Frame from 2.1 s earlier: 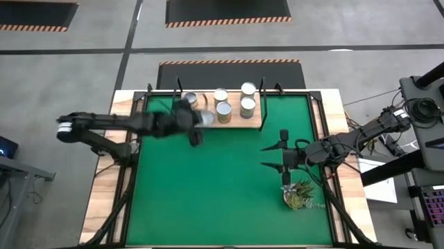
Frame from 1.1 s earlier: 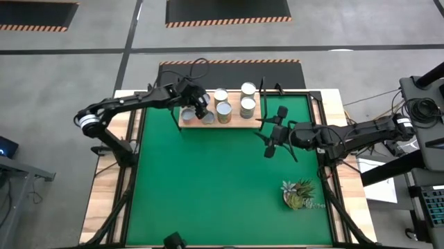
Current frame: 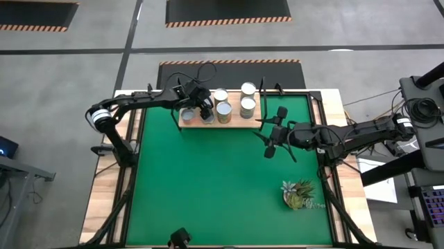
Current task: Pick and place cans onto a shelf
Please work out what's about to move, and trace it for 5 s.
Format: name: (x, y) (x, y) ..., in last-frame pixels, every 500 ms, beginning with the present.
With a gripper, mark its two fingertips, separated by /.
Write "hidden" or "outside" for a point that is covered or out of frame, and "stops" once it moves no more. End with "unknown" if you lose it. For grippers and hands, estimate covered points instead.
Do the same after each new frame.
robot's left gripper: (202, 95)/(210, 106) (204, 95)/(208, 104) (205, 102)/(206, 103) (206, 105)/(206, 105) (208, 106)/(208, 106) (208, 104)/(208, 104) (210, 119)/(210, 119) (207, 119)/(207, 119) (207, 119)/(207, 119) (207, 117)/(207, 117) (211, 97)/(211, 97)

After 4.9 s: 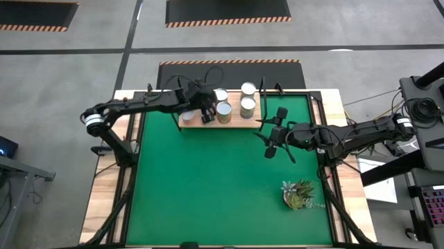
robot's left gripper: (212, 100)/(212, 100) (211, 98)/(211, 98) (215, 95)/(215, 95) (217, 108)/(217, 108) (214, 109)/(214, 109) (222, 126)/(222, 126) (213, 128)/(213, 128) (203, 124)/(203, 124) stops
robot's right gripper: (253, 131)/(255, 121) (253, 131)/(255, 121) (253, 131)/(255, 121) (253, 131)/(256, 122) (253, 131)/(256, 122) (253, 132)/(256, 123) (246, 128)/(247, 125) (229, 107)/(229, 107) (223, 94)/(223, 94) stops

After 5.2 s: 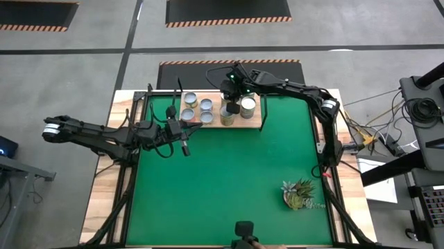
robot's right gripper: (224, 96)/(224, 96) (229, 94)/(229, 94) (242, 102)/(242, 102) (247, 106)/(247, 106) (249, 112)/(249, 112) (248, 115)/(248, 115) (248, 112)/(248, 112) (242, 97)/(242, 97) (244, 88)/(244, 88) (245, 93)/(245, 93) (244, 97)/(244, 97)

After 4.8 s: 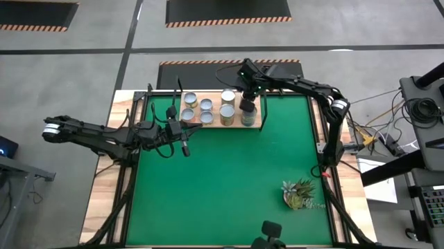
robot's left gripper: (202, 124)/(202, 124) (202, 124)/(202, 124) (202, 124)/(202, 124) (202, 125)/(202, 125) (202, 129)/(202, 129) (185, 153)/(185, 153) (174, 151)/(174, 151) stops
robot's right gripper: (244, 96)/(244, 96) (244, 97)/(244, 97) (244, 97)/(244, 97) (237, 104)/(237, 104) (231, 135)/(231, 135) (255, 142)/(255, 142) (270, 142)/(270, 142) (278, 144)/(278, 144) (282, 148)/(282, 148) (280, 149)/(280, 149) (278, 145)/(278, 145)

